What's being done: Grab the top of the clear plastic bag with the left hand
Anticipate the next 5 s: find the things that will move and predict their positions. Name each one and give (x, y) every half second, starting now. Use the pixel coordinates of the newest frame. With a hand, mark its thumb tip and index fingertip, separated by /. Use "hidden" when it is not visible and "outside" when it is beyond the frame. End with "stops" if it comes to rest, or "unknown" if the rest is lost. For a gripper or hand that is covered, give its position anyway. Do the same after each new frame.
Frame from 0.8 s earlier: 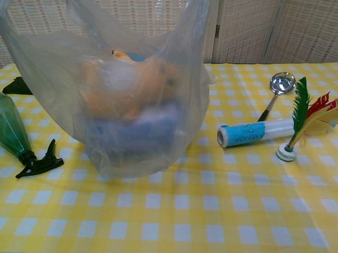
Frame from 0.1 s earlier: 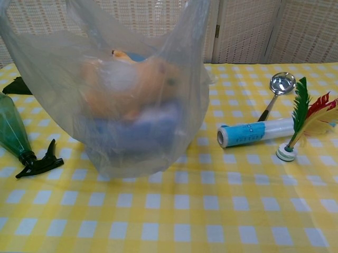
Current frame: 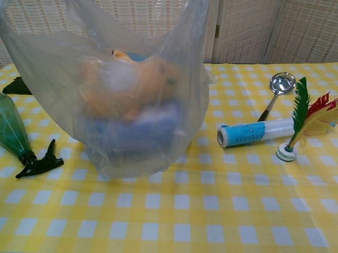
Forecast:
clear plastic bag with contents: (123, 92) (122, 92) (126, 92) (132, 92) (136, 93) (134, 96) (137, 100) (145, 102) (154, 107) (161, 115) (165, 113)
orange plush toy: (128, 87) (128, 87) (128, 87) (128, 87) (128, 87) (128, 87) (128, 87) (128, 88) (128, 90) (129, 92) (130, 96)
black five-fingered robot hand: outside (0, 100)/(13, 0) (24, 103)/(54, 0) (52, 105)/(97, 0) (76, 106)/(127, 4) (99, 101)/(150, 12) (139, 89)/(186, 12) (189, 72)/(227, 10) (237, 44)/(268, 18) (264, 51)/(296, 40) (296, 30)/(326, 35)

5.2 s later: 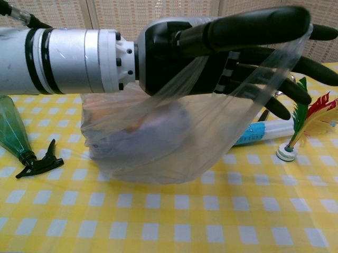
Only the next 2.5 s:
clear plastic bag with contents: (167, 113) (161, 106) (156, 98) (145, 89) (136, 87) (143, 74)
orange plush toy: (130, 97) (131, 100) (132, 100) (132, 100) (131, 92) (136, 67)
blue tissue pack: (139, 134) (140, 137) (142, 137) (142, 137) (145, 133) (156, 124)
black five-fingered robot hand: (309, 21)/(337, 33) (334, 11)/(337, 11) (312, 0)/(337, 0) (253, 0)/(290, 0) outside outside

